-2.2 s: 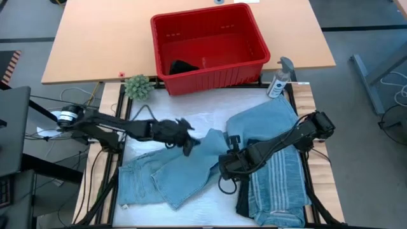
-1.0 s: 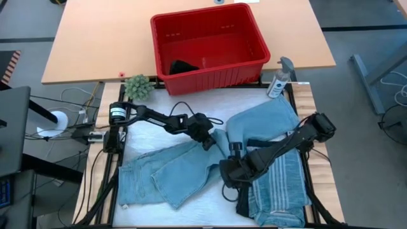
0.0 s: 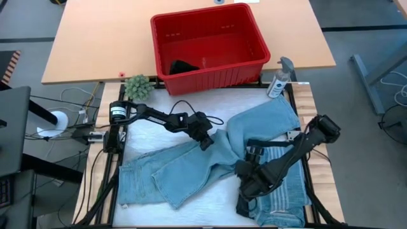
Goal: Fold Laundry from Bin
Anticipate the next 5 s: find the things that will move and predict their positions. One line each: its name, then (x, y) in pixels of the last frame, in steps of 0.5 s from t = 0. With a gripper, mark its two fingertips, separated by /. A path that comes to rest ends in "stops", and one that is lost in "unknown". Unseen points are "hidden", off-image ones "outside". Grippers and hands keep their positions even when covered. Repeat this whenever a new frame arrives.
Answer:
robot's left gripper: (210, 142)/(210, 142) (205, 141)/(205, 141) (201, 138)/(201, 138) (200, 137)/(200, 137) (203, 131)/(203, 131) (174, 133)/(174, 133) (150, 163)/(153, 167) (151, 169)/(156, 175) (152, 171)/(157, 178) (151, 178)/(152, 178) (144, 163)/(144, 163)
robot's right gripper: (242, 166)/(245, 158) (239, 144)/(241, 142) (242, 134)/(243, 134) (254, 132)/(255, 132) (261, 123)/(261, 123) (244, 124)/(245, 123) (239, 133)/(241, 130) (236, 135)/(239, 131) (236, 137)/(239, 133) (235, 137)/(237, 134) (233, 137)/(235, 133)

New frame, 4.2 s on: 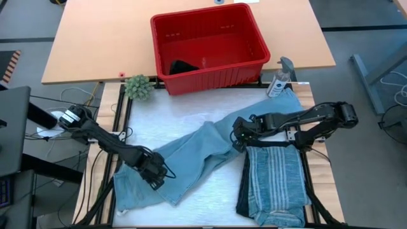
light blue jeans: (201, 152) (201, 152) (201, 152) (200, 153) (200, 153) (200, 153) (201, 150) (204, 143) (205, 140) stops
robot's left gripper: (151, 176)/(153, 180) (147, 169)/(147, 169) (142, 161)/(142, 162) (150, 164)/(151, 167) (143, 164)/(145, 168) (173, 163)/(176, 167) (168, 173)/(170, 177) (166, 161)/(167, 165) (166, 143)/(168, 147) (168, 147)/(169, 151) (165, 150)/(166, 154)
robot's right gripper: (236, 137)/(239, 133) (234, 137)/(236, 133) (232, 137)/(234, 134) (215, 134)/(217, 130) (215, 146)/(216, 145) (221, 132)/(222, 132) (232, 140)/(232, 140) (246, 135)/(246, 134) (232, 122)/(232, 121) (223, 133)/(223, 133) (223, 130)/(223, 130)

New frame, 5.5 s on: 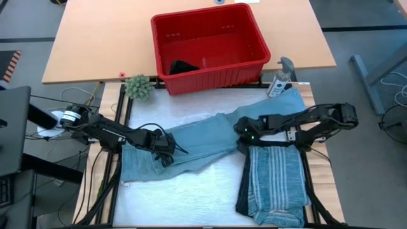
robot's left gripper: (164, 149)/(166, 152) (164, 149)/(166, 153) (164, 149)/(166, 153) (165, 149)/(166, 153) (165, 150)/(166, 153) (166, 151)/(168, 155) (171, 143)/(171, 148) (157, 155)/(158, 158) (145, 174)/(145, 174) (143, 165)/(143, 165) (133, 159)/(133, 159)
robot's right gripper: (237, 143)/(237, 143) (221, 117)/(221, 117) (221, 122)/(221, 122) (266, 110)/(270, 109) (295, 111)/(305, 114) (301, 108)/(312, 110) (285, 106)/(295, 108) (279, 108)/(289, 109) (274, 108)/(283, 108) (281, 113)/(291, 113) (284, 112)/(294, 116)

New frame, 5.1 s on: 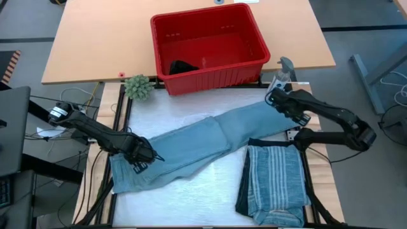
light blue jeans: (200, 144) (200, 144) (200, 144) (200, 144) (194, 146) (188, 148) (182, 149) (175, 153) (171, 156) stops
robot's left gripper: (134, 159)/(134, 159) (134, 149)/(134, 149) (135, 149)/(135, 149) (135, 150)/(135, 150) (135, 151)/(135, 151) (135, 151)/(135, 151) (142, 152)/(142, 152) (145, 153)/(145, 153) (145, 154)/(145, 154) (147, 152)/(147, 152) (148, 151)/(148, 151)
robot's right gripper: (286, 111)/(294, 117) (278, 117)/(281, 126) (281, 126)/(286, 134) (274, 129)/(278, 136) (275, 131)/(276, 131) (269, 114)/(269, 114) (240, 112)/(240, 112) (213, 127)/(213, 126) (185, 147)/(185, 147) (183, 167)/(187, 157) (191, 165)/(195, 154)

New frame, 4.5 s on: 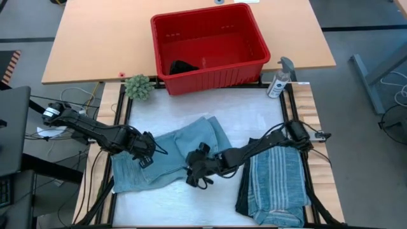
robot's left gripper: (147, 152)/(147, 152) (148, 151)/(148, 151) (149, 151)/(149, 151) (149, 151)/(149, 151) (149, 151)/(149, 151) (149, 151)/(149, 151) (150, 153)/(150, 153) (146, 148)/(147, 148) (136, 125)/(138, 128) (140, 121)/(142, 124) (137, 136)/(138, 140)
robot's right gripper: (183, 167)/(187, 157) (191, 165)/(195, 154) (208, 167)/(211, 155) (217, 145)/(227, 138) (213, 146)/(222, 140) (212, 150)/(219, 146) (209, 144)/(209, 144) (184, 143)/(185, 143) (167, 152)/(167, 152) (159, 167)/(159, 162) (182, 156)/(183, 148)

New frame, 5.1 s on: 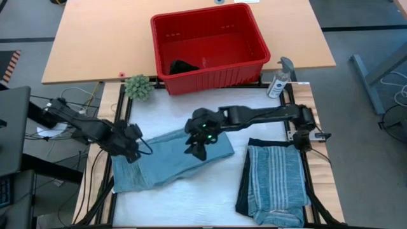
robot's left gripper: (136, 140)/(138, 143) (138, 148)/(140, 151) (138, 152)/(138, 152) (137, 149)/(139, 153) (136, 153)/(138, 157) (137, 152)/(137, 152) (137, 151)/(137, 151) (137, 146)/(137, 146) (139, 144)/(139, 144) stops
robot's right gripper: (184, 154)/(185, 145) (190, 148)/(192, 139) (191, 148)/(193, 139) (192, 150)/(193, 141) (193, 151)/(194, 142) (199, 145)/(201, 136) (200, 133)/(201, 128) (206, 123)/(206, 119) (204, 121)/(204, 117) (204, 121)/(201, 113) (207, 128)/(204, 121)

